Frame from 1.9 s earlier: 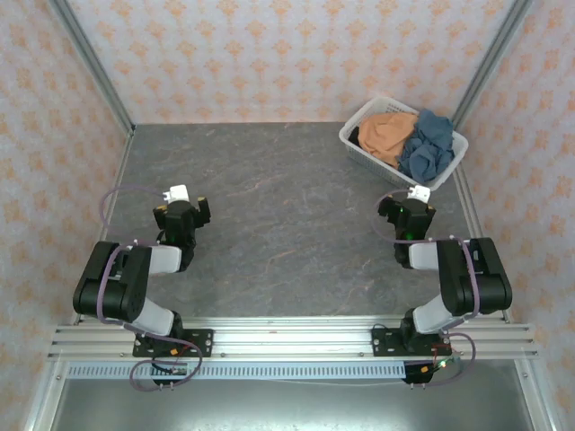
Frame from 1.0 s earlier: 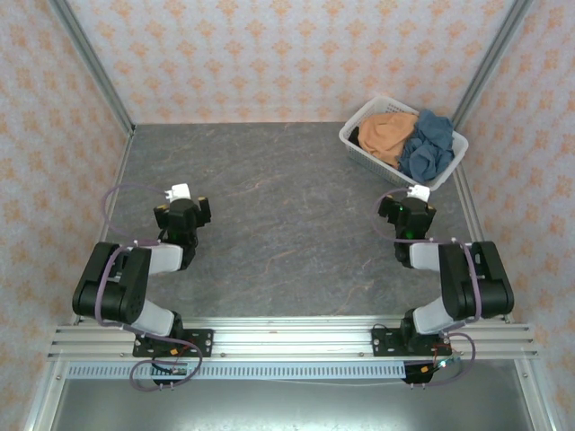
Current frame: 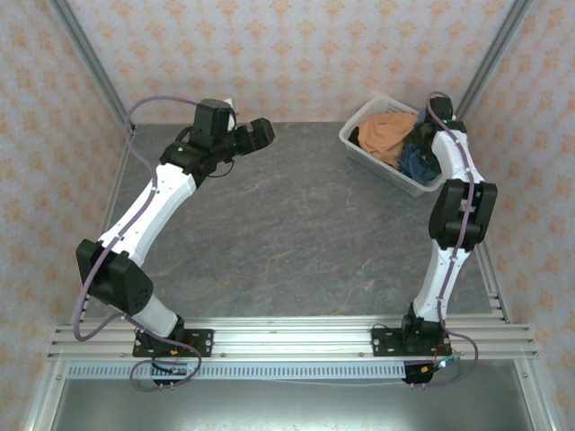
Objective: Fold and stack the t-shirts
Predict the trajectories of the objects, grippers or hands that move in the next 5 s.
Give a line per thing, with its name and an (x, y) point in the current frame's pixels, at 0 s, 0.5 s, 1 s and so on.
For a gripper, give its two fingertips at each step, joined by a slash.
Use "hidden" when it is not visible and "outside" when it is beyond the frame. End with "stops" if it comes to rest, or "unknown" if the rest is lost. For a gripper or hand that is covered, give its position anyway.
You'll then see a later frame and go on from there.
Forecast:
blue t-shirt: (427, 147) (426, 146) (414, 81) (311, 178) (289, 206) (291, 205) (288, 205) (295, 201) (285, 200) (276, 199) (269, 198)
robot's left gripper: (239, 141)/(267, 129) (236, 146)/(264, 136) (214, 156)/(244, 146) (193, 166)/(226, 155) (223, 207)/(251, 201) (276, 223)/(302, 227) (279, 228)/(286, 231) (283, 217)/(283, 217) (323, 195)/(323, 195) (254, 172)/(254, 172) (185, 221)/(196, 214)
robot's right gripper: (415, 143)/(435, 164) (426, 145)/(427, 146) (443, 37)/(445, 38) (298, 151)/(315, 155) (332, 190)/(351, 198) (335, 204)/(351, 213) (336, 200)/(336, 200) (353, 155)/(353, 155) (403, 90)/(403, 90) (306, 62)/(311, 65) (283, 159)/(298, 167)

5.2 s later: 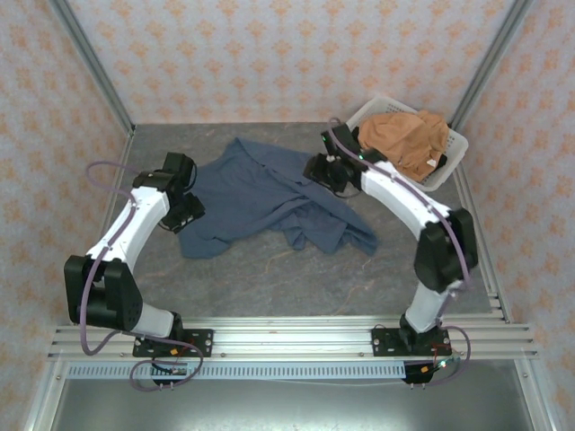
blue t-shirt: (269, 198) (269, 198) (269, 198) (268, 198) (276, 208) (279, 210) (279, 209) (279, 209) (275, 212) stops
robot's left gripper: (183, 225)/(195, 217) (185, 206)/(198, 196) (180, 248)/(195, 239) (190, 244)/(190, 244) (183, 242)/(183, 242) (182, 240)/(182, 240) (164, 248)/(179, 239) (180, 242)/(181, 241) (179, 236)/(179, 236) (186, 234)/(186, 234) (180, 224)/(197, 216)
robot's right gripper: (309, 173)/(321, 180) (343, 220)/(357, 230) (331, 244)/(345, 252) (351, 230)/(351, 230) (385, 195)/(385, 195) (369, 195)/(369, 195) (369, 190)/(384, 199) (351, 236)/(365, 242) (355, 237)/(362, 241) (360, 226)/(366, 229) (361, 221)/(368, 224)

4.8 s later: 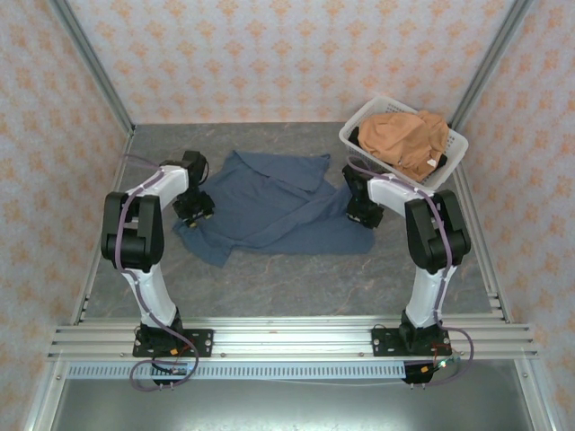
blue t-shirt: (273, 210) (275, 210) (276, 211) (274, 213) (273, 217) (247, 204) (221, 190) (215, 155) (204, 94) (222, 156) (232, 179)
robot's left gripper: (194, 223)/(204, 218) (176, 241)/(186, 235) (183, 247)/(183, 247) (174, 263)/(174, 263) (175, 261)/(175, 261) (154, 198)/(154, 198) (76, 127)/(76, 127) (108, 97)/(108, 97) (37, 42)/(37, 42) (168, 245)/(168, 245) (180, 283)/(180, 283)
robot's right gripper: (361, 221)/(367, 224) (365, 215)/(372, 219) (367, 222)/(375, 225) (367, 242)/(380, 251) (370, 250)/(370, 250) (362, 163)/(362, 163) (353, 129)/(353, 129) (300, 101)/(300, 101) (340, 15)/(340, 15) (332, 190)/(332, 190) (340, 225)/(340, 225)

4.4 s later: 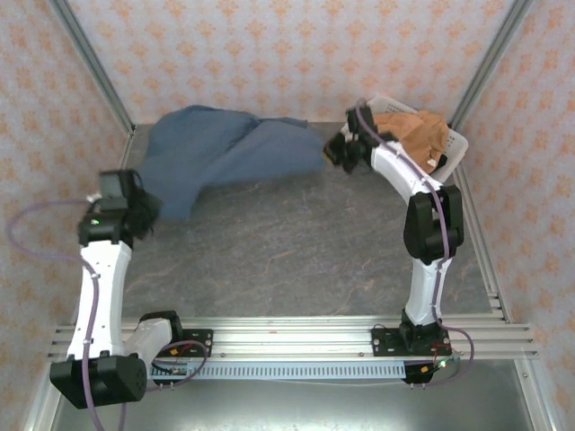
blue t-shirt: (220, 152) (230, 174) (240, 197) (251, 220) (251, 220) (252, 219) (252, 217) (253, 214) (254, 211) (254, 207) (254, 203)
robot's left gripper: (148, 209)/(148, 209) (179, 281)/(179, 281) (180, 285)/(180, 285) (177, 291)/(177, 291) (178, 293)/(178, 293) (178, 293)/(178, 293) (175, 289)/(175, 289) (173, 290)/(173, 290) (170, 240)/(170, 240) (174, 215)/(174, 215) (177, 206)/(177, 206)
robot's right gripper: (326, 154)/(326, 154) (337, 215)/(337, 215) (359, 237)/(359, 237) (371, 251)/(378, 256) (376, 257)/(384, 264) (373, 256)/(373, 256) (378, 250)/(378, 250) (380, 261)/(380, 261) (373, 236)/(373, 236) (369, 226)/(369, 226) (366, 215)/(366, 215)

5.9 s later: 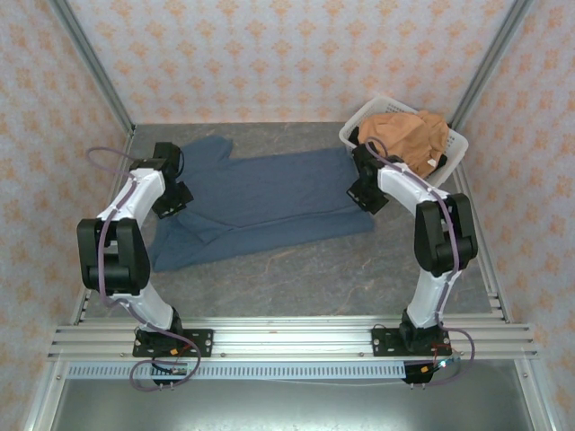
blue t-shirt: (253, 201) (253, 201) (253, 201) (254, 203) (254, 206) (257, 211) (263, 218) (269, 224) (273, 228) stops
robot's left gripper: (176, 210)/(176, 210) (177, 203)/(181, 201) (151, 232)/(165, 223) (156, 270)/(167, 260) (156, 258)/(156, 258) (154, 264)/(154, 264) (147, 264)/(155, 261) (182, 243)/(194, 236) (210, 262)/(219, 255) (215, 252)/(222, 247) (215, 252)/(224, 248)
robot's right gripper: (363, 206)/(363, 206) (361, 203)/(364, 205) (365, 197)/(378, 209) (358, 228)/(374, 240) (367, 229)/(367, 229) (377, 260)/(377, 260) (388, 276)/(389, 277) (365, 241)/(380, 254) (336, 225)/(351, 238) stops

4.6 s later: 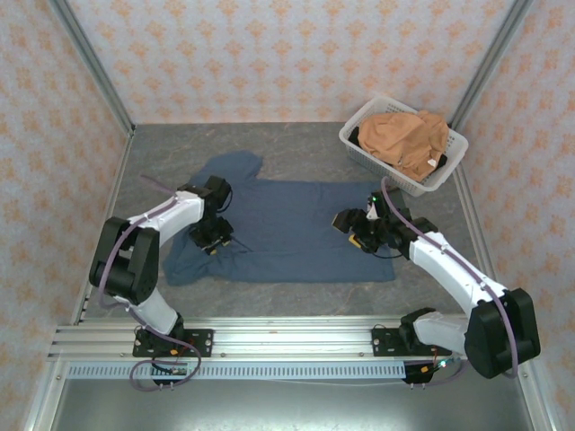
robot's left gripper: (214, 250)/(222, 245) (214, 253)/(223, 249) (216, 261)/(222, 257) (218, 257)/(221, 256) (217, 254)/(222, 252) (218, 256)/(220, 255) (219, 253)/(219, 253) (232, 231)/(232, 231) (242, 221)/(242, 221) (222, 220)/(240, 215) (184, 261)/(194, 255)
robot's right gripper: (336, 225)/(350, 237) (336, 225)/(350, 238) (333, 225)/(347, 238) (333, 225)/(347, 238) (333, 226)/(347, 238) (333, 226)/(346, 239) (333, 226)/(346, 238) (331, 216)/(344, 228) (333, 219)/(345, 230) (362, 232)/(372, 242) (382, 241)/(382, 241)

